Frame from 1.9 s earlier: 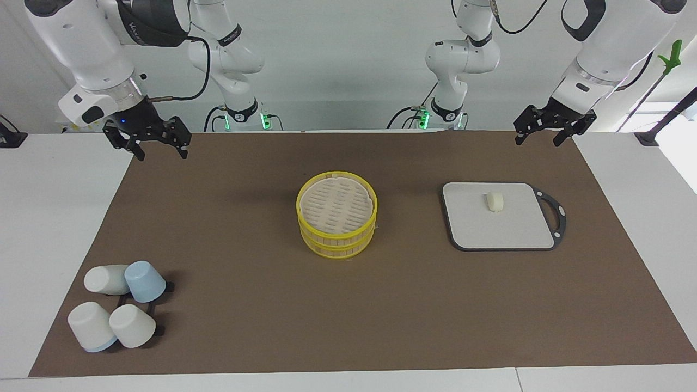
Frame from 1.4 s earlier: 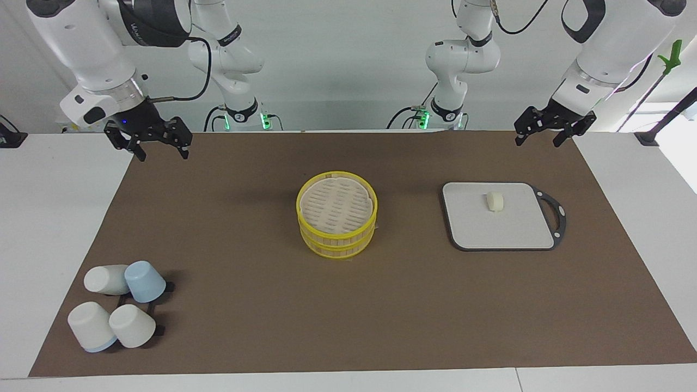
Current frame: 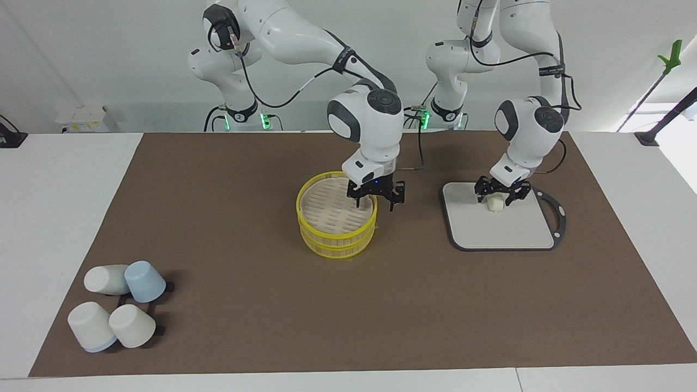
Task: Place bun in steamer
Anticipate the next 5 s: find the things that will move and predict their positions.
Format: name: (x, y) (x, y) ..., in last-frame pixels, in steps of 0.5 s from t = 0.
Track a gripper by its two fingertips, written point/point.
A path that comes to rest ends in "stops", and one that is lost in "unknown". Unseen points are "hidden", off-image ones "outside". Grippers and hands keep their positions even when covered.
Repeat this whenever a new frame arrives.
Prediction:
yellow-rimmed bamboo steamer lid: (337, 208) (337, 208) (307, 216) (186, 244) (135, 253) (130, 252) (166, 244) (252, 218) (321, 199) (333, 207) (335, 207)
small white bun: (494, 201) (494, 203) (496, 197) (446, 198) (383, 209) (347, 219) (345, 220) (345, 220) (345, 220) hidden hidden
robot's left gripper: (480, 201)/(506, 204) (486, 204)/(498, 205) (487, 198)/(500, 198) (442, 200)/(455, 197) (350, 213)/(363, 211) (337, 223)/(352, 221) (340, 220)/(369, 215) (462, 189)/(492, 181) (512, 153)/(545, 150) (511, 142)/(545, 140) (509, 142)/(543, 140)
robot's right gripper: (359, 206)/(389, 210) (367, 212)/(378, 213) (352, 214)/(355, 214) (226, 235)/(230, 235) (174, 240)/(178, 240) (182, 239)/(185, 239) (198, 238)/(201, 237) (306, 214)/(309, 214) (365, 204)/(368, 204) (372, 212)/(375, 213) (370, 211)/(372, 211)

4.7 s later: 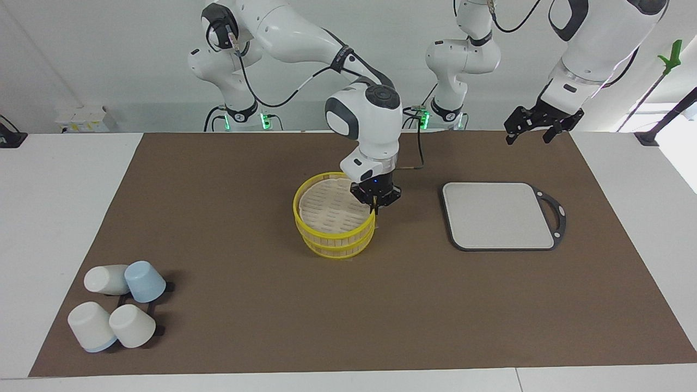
robot's right gripper: (370, 213)/(373, 213) (373, 208)/(376, 208) (375, 209)/(378, 210) (374, 212)/(377, 212) (373, 212)/(376, 212) (374, 210)/(377, 211) (368, 210)/(381, 211) (355, 207)/(382, 209) (246, 187)/(286, 185) (163, 170)/(205, 170) (144, 175)/(185, 175)

